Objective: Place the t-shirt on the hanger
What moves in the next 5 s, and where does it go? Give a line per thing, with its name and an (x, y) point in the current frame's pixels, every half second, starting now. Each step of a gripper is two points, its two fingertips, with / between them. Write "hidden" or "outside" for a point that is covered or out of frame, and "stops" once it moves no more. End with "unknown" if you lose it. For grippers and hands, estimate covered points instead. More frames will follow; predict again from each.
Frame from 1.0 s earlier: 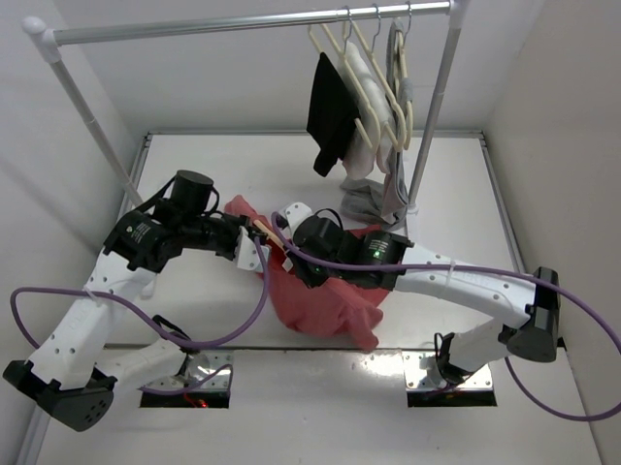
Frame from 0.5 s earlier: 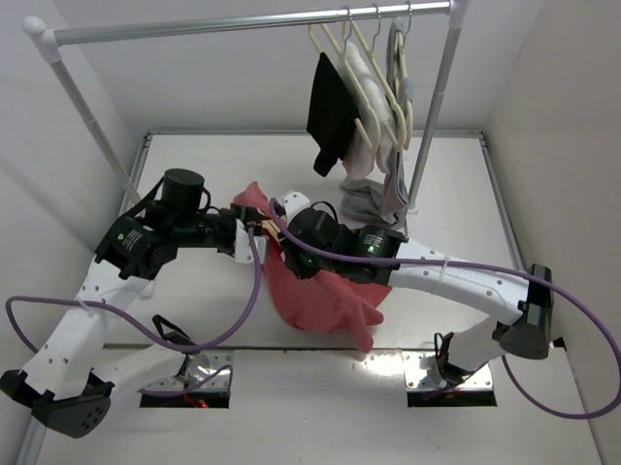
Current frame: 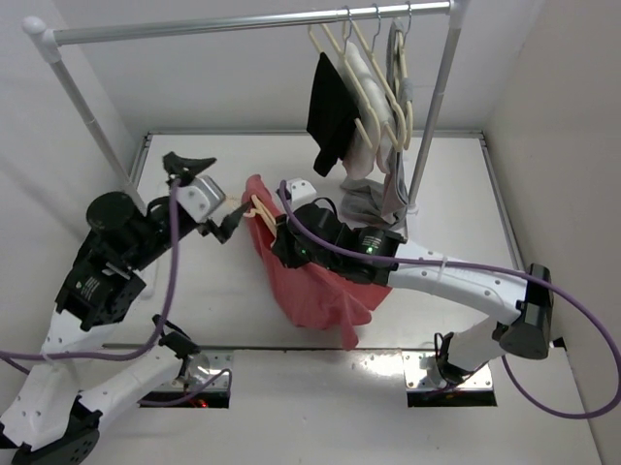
red t-shirt: (314, 268) (301, 241) (297, 225) (292, 228) (296, 229) (288, 242) (283, 244) (275, 239) (234, 202) (173, 174) (178, 171)
beige plastic hanger: (264, 217) (249, 176) (252, 155) (248, 158) (272, 167) (263, 177) (252, 181) (231, 174) (182, 131) (119, 84) (146, 69)
robot's left gripper: (216, 160)/(250, 199) (209, 211)/(240, 242) (225, 228)/(254, 252) (226, 218)/(256, 239) (239, 224)/(246, 228) (229, 222)/(236, 225) (225, 231)/(232, 234) (210, 226)/(218, 228) (158, 193)/(169, 195) (105, 164)/(118, 164) (125, 135)/(136, 136)
robot's right gripper: (275, 246)/(278, 244) (242, 203)/(245, 203) (235, 180)/(237, 181) (228, 184)/(230, 185) (233, 187)/(235, 188) (232, 184)/(243, 191) (234, 172)/(261, 185) (230, 171)/(265, 174) (248, 183)/(284, 178) (251, 196)/(288, 188) (258, 193)/(294, 185)

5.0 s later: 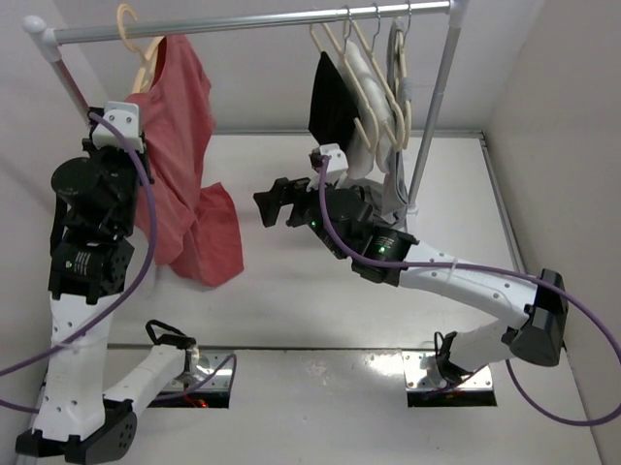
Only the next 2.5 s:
beige plastic hanger: (146, 69) (143, 68) (137, 75) stops
robot's left gripper: (125, 135)/(136, 136) (126, 140)/(137, 140) (113, 165)/(163, 164) (115, 246)/(165, 250) (143, 265)/(182, 278) (144, 265)/(183, 279)
robot's right gripper: (258, 193)/(294, 185) (265, 196)/(301, 187) (277, 220)/(312, 211) (309, 258)/(343, 252) (339, 264)/(373, 269) (350, 265)/(384, 272)

